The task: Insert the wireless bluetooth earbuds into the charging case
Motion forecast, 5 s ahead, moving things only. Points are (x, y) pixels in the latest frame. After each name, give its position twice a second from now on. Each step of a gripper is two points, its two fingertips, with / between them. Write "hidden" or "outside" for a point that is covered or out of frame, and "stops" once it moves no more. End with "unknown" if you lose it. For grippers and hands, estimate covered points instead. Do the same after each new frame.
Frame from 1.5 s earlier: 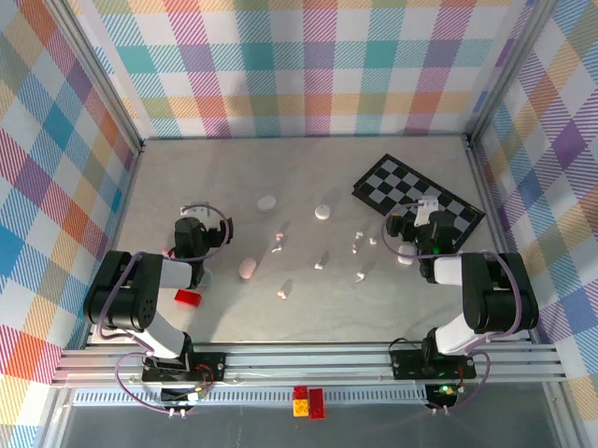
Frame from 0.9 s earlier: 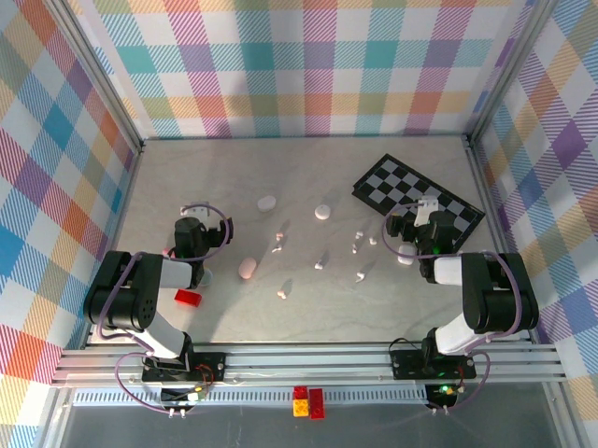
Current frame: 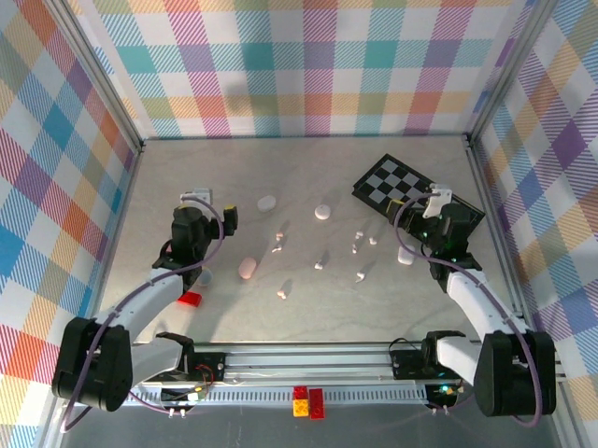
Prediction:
pink charging case: (248, 268) hidden hidden hidden hidden (268, 239) (285, 242) (304, 249) (313, 247) (320, 232) (327, 219)
robot's left gripper: (194, 207)/(228, 207) (217, 232)/(251, 238) (231, 266)/(256, 274) (239, 273)/(256, 279) (244, 274)/(254, 278) (255, 252)/(265, 257) (285, 247)/(293, 254) (301, 257)/(307, 266) (305, 254)/(311, 263) (302, 234)/(319, 261) (309, 210)/(330, 238)
robot's right gripper: (394, 202)/(425, 203) (341, 238)/(362, 234) (326, 254)/(345, 252) (327, 252)/(346, 249) (327, 251)/(347, 250) (318, 242)/(335, 246) (315, 238)/(327, 244) (311, 245)/(320, 250) (309, 249)/(315, 252) (316, 239)/(319, 242) (333, 213)/(334, 217)

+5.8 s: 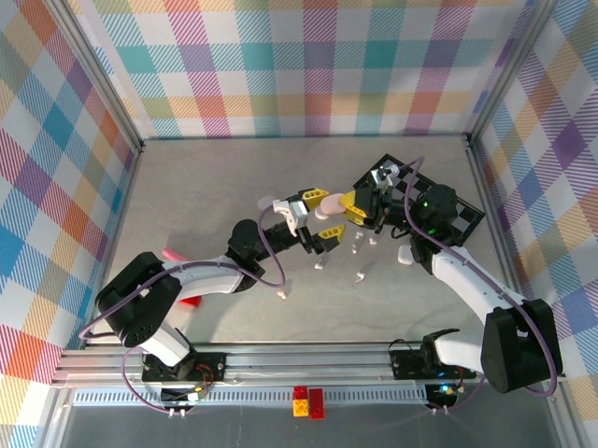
pink charging case: (334, 203) (334, 205) (335, 206) (335, 207) (335, 207) (335, 207) (336, 208) (332, 212) (322, 222) (318, 225) (316, 226)
robot's left gripper: (330, 196)/(344, 224) (338, 199)/(346, 219) (339, 203)/(344, 216) (340, 205)/(345, 220) (340, 204)/(346, 221) (340, 204)/(345, 219) (340, 206)/(345, 219) (338, 208)/(342, 221) (323, 219)/(327, 231) (321, 227)/(324, 239) (320, 227)/(323, 239)
robot's right gripper: (342, 201)/(340, 205) (342, 200)/(340, 205) (342, 201)/(341, 206) (343, 205)/(342, 210) (343, 204)/(342, 209) (343, 203)/(342, 208) (343, 204)/(342, 209) (346, 204)/(346, 218) (348, 218)/(366, 212) (324, 239)/(344, 215) (323, 232)/(344, 209)

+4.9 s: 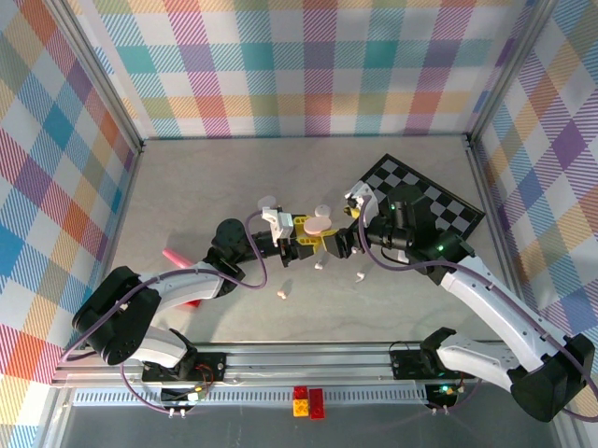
pink charging case: (317, 226) (310, 224) (292, 213) (272, 200) (261, 194) (250, 187) (245, 184) stops
robot's left gripper: (320, 226)/(323, 239) (318, 230)/(322, 242) (292, 214)/(297, 225) (272, 203)/(278, 213) (253, 193)/(259, 201) (249, 189)/(256, 198) stops
robot's right gripper: (323, 233)/(345, 211) (324, 217)/(348, 197) (342, 206)/(367, 199) (322, 227)/(343, 231) (288, 266)/(305, 265) (272, 281)/(286, 278) (269, 289)/(282, 286) (271, 293)/(283, 290) (272, 295)/(282, 293) (273, 297)/(281, 295) (273, 299)/(280, 297)

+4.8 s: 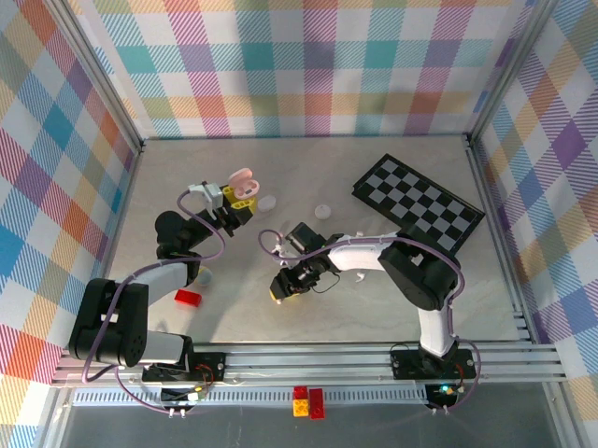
pink charging case: (244, 184) (244, 184) (243, 184) (244, 186) (247, 188) (258, 194) (276, 204) (291, 221) (300, 230) stops
pink earbud: (278, 300) (278, 301) hidden hidden hidden hidden hidden hidden (309, 233) stops
robot's left gripper: (248, 188)/(254, 197) (247, 188)/(254, 197) (247, 188)/(254, 197) (247, 189)/(254, 199) (250, 192)/(257, 201) (258, 195)/(264, 204) (279, 209)/(284, 219) (293, 226)/(297, 236) (301, 235)/(304, 246) (306, 238)/(309, 249) (306, 238)/(309, 249)
robot's right gripper: (273, 299)/(281, 297) (274, 300)/(280, 298) (288, 290)/(293, 288) (326, 279)/(332, 278) (345, 270)/(350, 269) (344, 265)/(350, 263) (334, 252)/(339, 250) (323, 234)/(328, 231) (312, 229)/(317, 226) (309, 231)/(314, 228) (310, 233)/(315, 229)

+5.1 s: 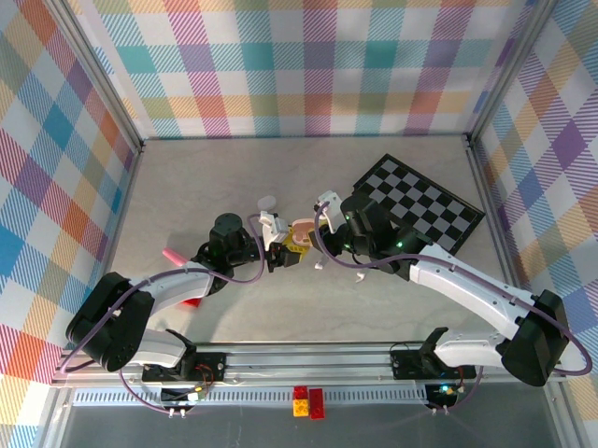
pink charging case: (304, 231) (304, 231) (304, 230) (303, 226) (284, 212) (262, 198) (248, 191) (243, 189) stops
pink earbud: (306, 235) (306, 235) (306, 234) (307, 229) (291, 214) (268, 200) (254, 193) (250, 190) stops
robot's left gripper: (306, 238)/(309, 249) (306, 238)/(309, 248) (306, 236)/(309, 247) (307, 234)/(310, 245) (286, 218)/(291, 228) (263, 199)/(269, 208) (249, 194)/(256, 203) stops
robot's right gripper: (310, 233)/(315, 229) (310, 237)/(316, 232) (308, 237)/(315, 231) (304, 236)/(318, 225) (333, 221)/(349, 218) (303, 229)/(318, 230) (276, 234)/(287, 238) (270, 233)/(281, 237) (274, 234)/(280, 235) (277, 235)/(279, 235) (284, 239)/(286, 240)

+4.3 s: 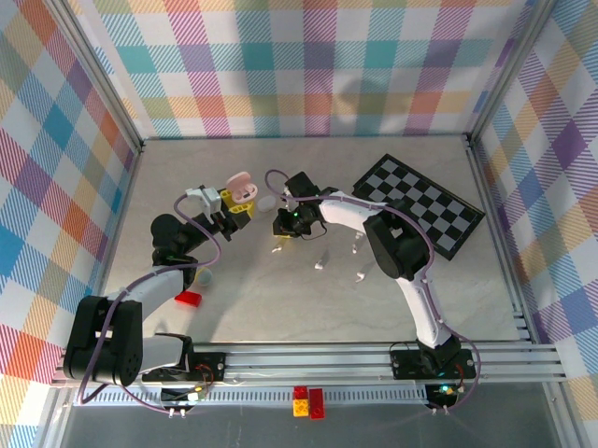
pink charging case: (242, 189) (242, 189) (243, 189) (243, 189) (243, 189) (243, 189) (242, 189) (238, 186) (226, 181) stops
pink earbud: (249, 189) (249, 190) (249, 190) (250, 191) (250, 191) (250, 191) (249, 189) (245, 187) (233, 182) stops
robot's left gripper: (245, 192)/(253, 201) (246, 192)/(253, 201) (246, 192)/(253, 201) (247, 193)/(253, 203) (247, 193)/(253, 202) (246, 193)/(253, 202) (246, 192)/(253, 201) (241, 190)/(249, 198) (230, 185)/(238, 193) stops
robot's right gripper: (276, 234)/(279, 234) (279, 237)/(282, 237) (293, 242)/(294, 242) (324, 255)/(325, 255) (324, 250)/(334, 252) (318, 244)/(327, 247) (307, 236)/(316, 239) (311, 237)/(324, 236) (314, 249)/(324, 241) (318, 249)/(325, 243) (319, 249)/(323, 246)

